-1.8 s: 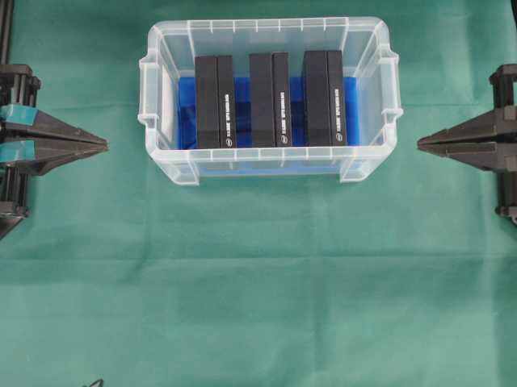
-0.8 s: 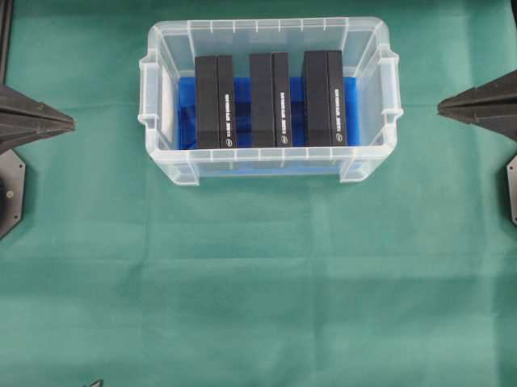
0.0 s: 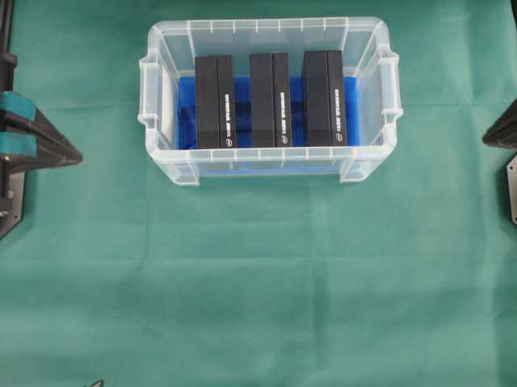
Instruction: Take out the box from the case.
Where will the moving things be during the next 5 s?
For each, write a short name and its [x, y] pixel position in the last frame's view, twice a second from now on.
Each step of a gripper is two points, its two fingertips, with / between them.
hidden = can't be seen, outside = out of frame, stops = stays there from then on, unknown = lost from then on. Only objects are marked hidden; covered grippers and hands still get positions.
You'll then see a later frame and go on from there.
robot's left gripper: [76, 154]/[76, 154] [64, 163]/[64, 163] [55, 167]/[55, 167] [40, 166]/[40, 166] [43, 159]/[43, 159] [42, 136]/[42, 136] [28, 80]/[28, 80] [21, 66]/[21, 66] outside/[44, 70] outside/[52, 70] outside/[59, 66]
robot's right gripper: [490, 142]/[490, 138] [513, 146]/[514, 142] outside outside outside outside outside [505, 52]/[509, 52] [476, 47]/outside [477, 46]/outside [478, 48]/outside

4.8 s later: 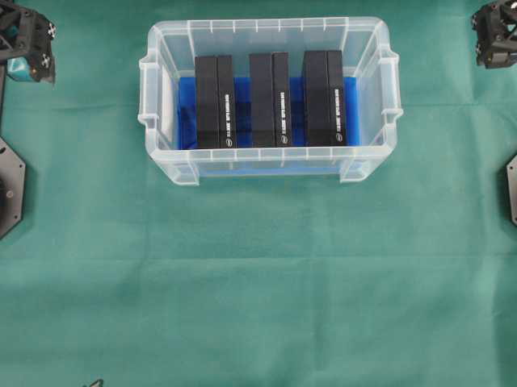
robot's left gripper: outside/[53, 69] outside/[64, 64] [0, 60]/[66, 65] [9, 56]/[73, 64] [9, 54]/[72, 65] [9, 54]/[72, 65] [12, 53]/[75, 64] stops
robot's right gripper: [479, 49]/outside [453, 44]/[515, 50] [368, 37]/[430, 44] [292, 41]/[353, 47] [241, 50]/[303, 56] [230, 58]/[291, 63] [235, 62]/[296, 66] [235, 63]/[296, 68] [234, 69]/[294, 72] [233, 79]/[292, 80] [242, 90]/[298, 90]

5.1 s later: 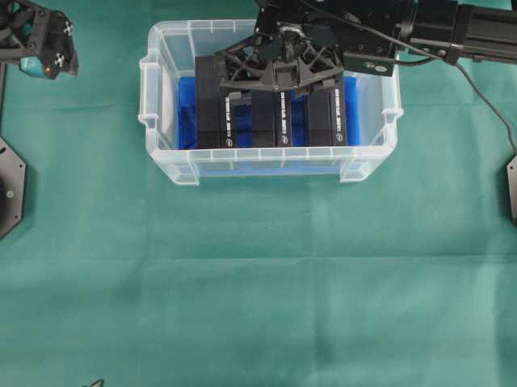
black rectangular box: [271, 106] [271, 106] [271, 106] [271, 106] [273, 106] [276, 101] [280, 80] [285, 56] [287, 47] stops
robot's right gripper: [243, 92]/[299, 91] [245, 95]/[300, 95] [244, 98]/[298, 98] [244, 102]/[296, 102] [251, 102]/[290, 102] [255, 101]/[294, 101] [257, 68]/[301, 70] [257, 39]/[306, 43] [259, 29]/[309, 34] [261, 26]/[312, 31] [261, 25]/[312, 30]

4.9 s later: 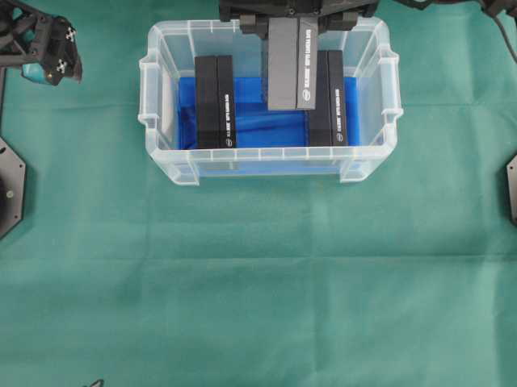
black rectangular box: [290, 44] [287, 61] [280, 108] [278, 183] [285, 249] [288, 265] [290, 263] [277, 263] [279, 266] [279, 271] [274, 260]
robot's left gripper: [20, 57]/[82, 67] [20, 57]/[81, 68] [20, 57]/[81, 68] [20, 57]/[81, 68] [20, 57]/[81, 68] [20, 58]/[81, 69] [22, 63]/[83, 75] [23, 70]/[84, 82] [24, 73]/[85, 85] stops
robot's right gripper: [261, 25]/[312, 30] [259, 33]/[310, 37] [249, 79]/[302, 82] [246, 163]/[301, 163] [255, 236]/[311, 238] [256, 244]/[313, 246] [260, 245]/[315, 247] [254, 249]/[301, 251] [260, 253]/[303, 257] [259, 260]/[301, 262] [252, 263]/[309, 263]

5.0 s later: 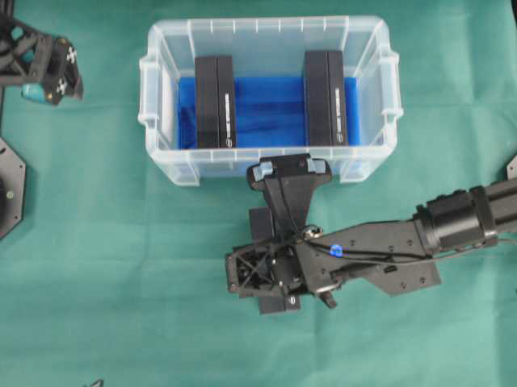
robot's left gripper: [22, 74]/[83, 86] [16, 76]/[77, 86] [17, 76]/[78, 86] [14, 78]/[75, 89] [20, 80]/[81, 89] [21, 81]/[82, 88] [26, 83]/[88, 90] [28, 83]/[90, 91] [28, 84]/[90, 90] [40, 81]/[104, 88] [97, 76]/[162, 85]
robot's right gripper: [252, 263]/[309, 263] [258, 246]/[319, 248] [255, 226]/[322, 227] [278, 221]/[345, 219] [380, 217]/[446, 213] [444, 202]/[508, 197] [457, 136]/outside [456, 86]/outside [454, 80]/[514, 81] stops

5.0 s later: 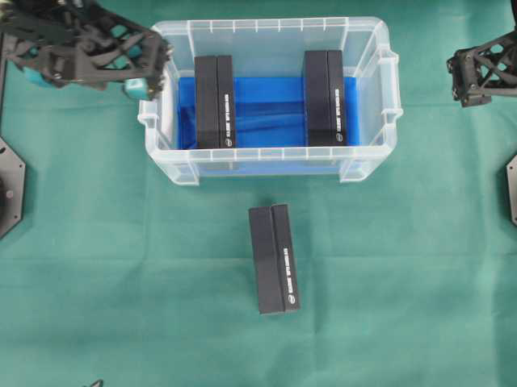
robot's left gripper: [97, 76]/[162, 85] [152, 77]/[217, 86] [194, 76]/[261, 82] [184, 79]/[251, 84] [185, 77]/[252, 82] [184, 84]/[250, 88] [183, 93]/[246, 97] [182, 104]/[241, 108] [179, 96]/[236, 97] [185, 99]/[241, 100] [184, 100]/[240, 102]

